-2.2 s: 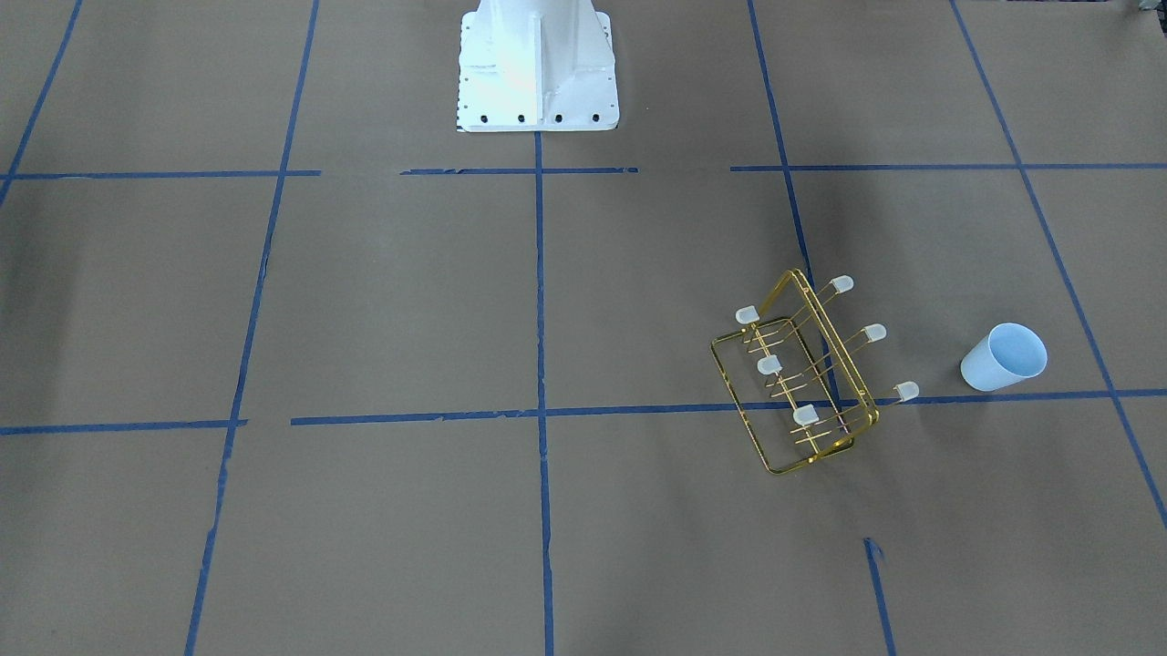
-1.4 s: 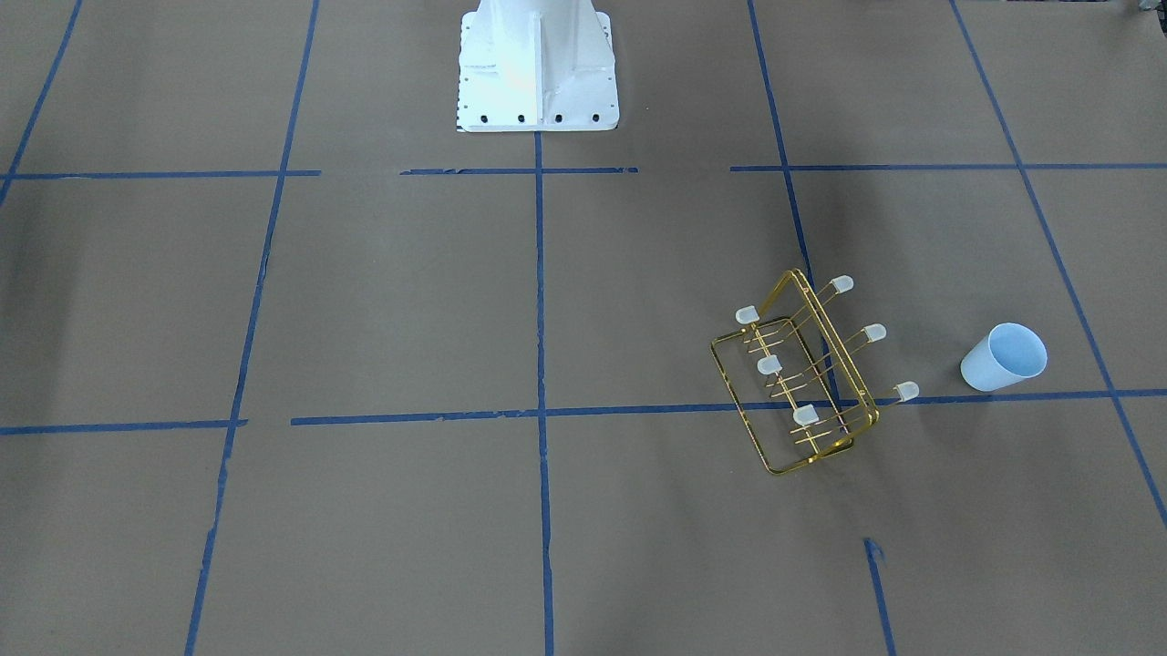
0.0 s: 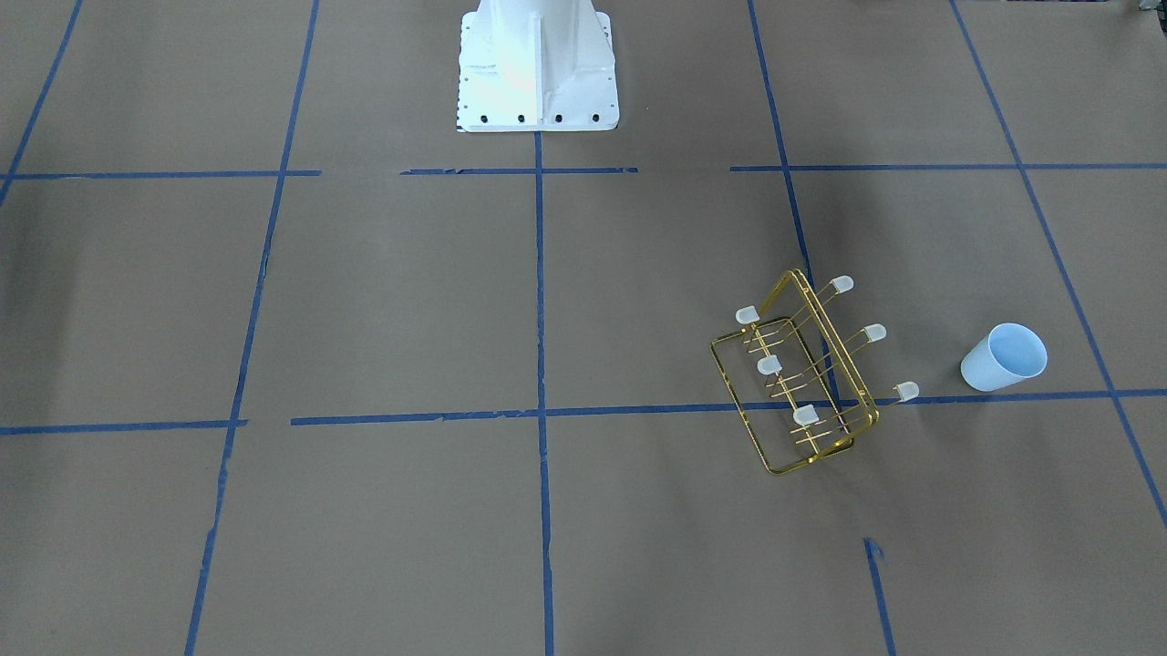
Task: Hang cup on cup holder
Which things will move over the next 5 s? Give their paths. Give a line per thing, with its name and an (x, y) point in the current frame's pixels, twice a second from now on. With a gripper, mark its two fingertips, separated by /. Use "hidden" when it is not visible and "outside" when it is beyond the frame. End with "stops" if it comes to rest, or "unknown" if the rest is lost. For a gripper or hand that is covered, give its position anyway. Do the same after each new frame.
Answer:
robot's left gripper: outside outside outside/(1163, 278) (1160, 304)/(1082, 293) (1080, 305)/(1005, 299) (1053, 280)/(988, 271) (1098, 282)/(1031, 281) (1071, 295)/(1010, 297) (1047, 311)/(986, 316) (1027, 326)/(968, 331) (1019, 332)/(960, 338)

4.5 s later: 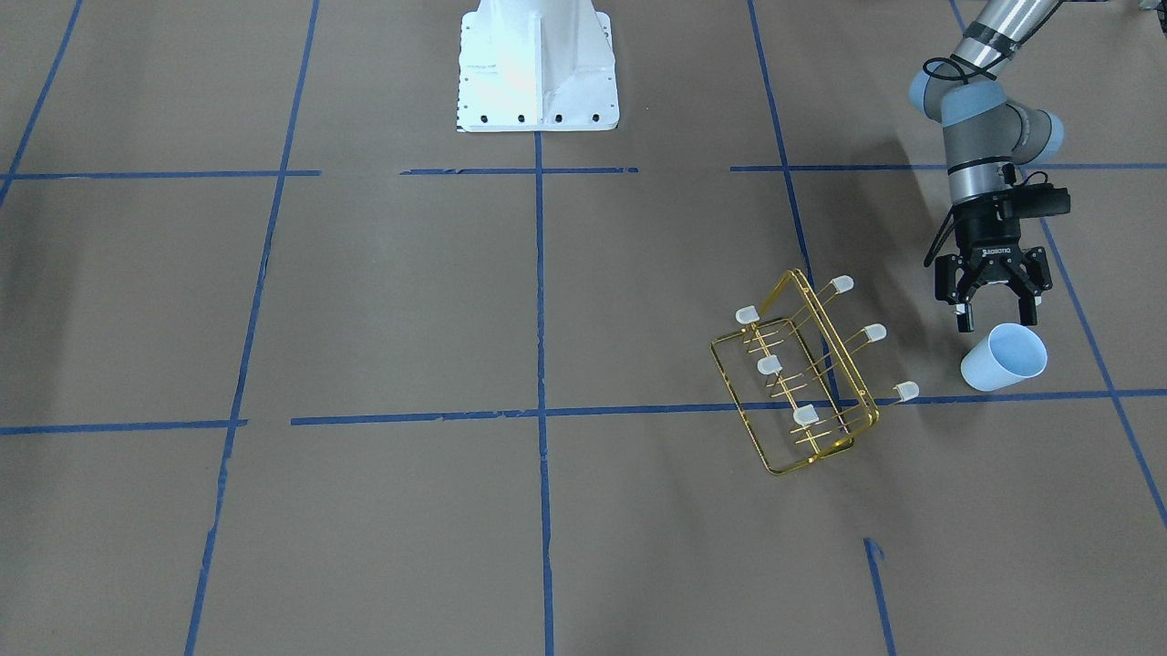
light blue cup: (1003, 357) (1003, 357) (1004, 358) (1007, 359) (1010, 360) (1003, 347) (997, 334) (1006, 314) (1028, 289) (1050, 263) (1023, 257)
robot's left gripper: (1028, 325)/(969, 331) (1019, 331)/(960, 338) (1029, 352)/(970, 360) (1026, 371)/(968, 381) (1024, 378)/(970, 387) (1020, 383)/(978, 390) (1003, 369)/(959, 373) (1010, 339)/(955, 342) (1052, 316)/(989, 325) (1105, 281)/(1043, 300) (1113, 246)/(1070, 274)

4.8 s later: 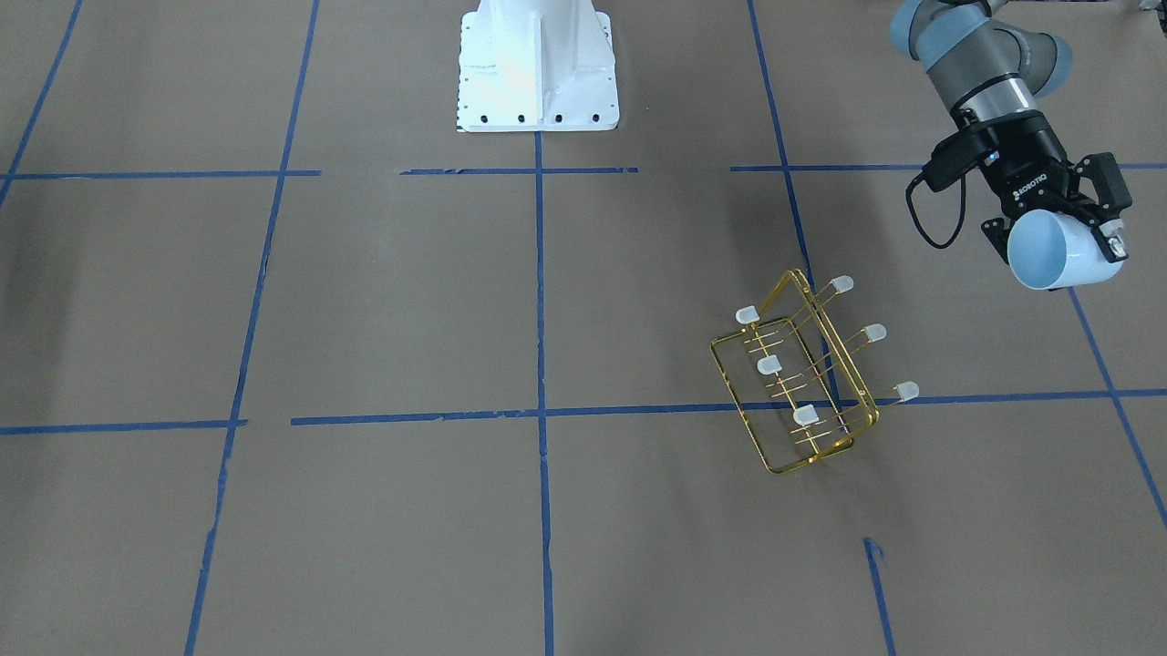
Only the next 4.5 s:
light blue cup: (1061, 250) (980, 266) (898, 283) (852, 294) (846, 298) stops
robot's left gripper: (1117, 261)/(1063, 287) (1092, 233)/(1065, 261) (1044, 191)/(1035, 231) (1042, 182)/(1026, 226) (1082, 171)/(1030, 217) (1062, 202)/(978, 217) (1075, 228)/(990, 210) (1145, 247)/(1064, 222) outside/(1108, 244) outside/(1130, 237)

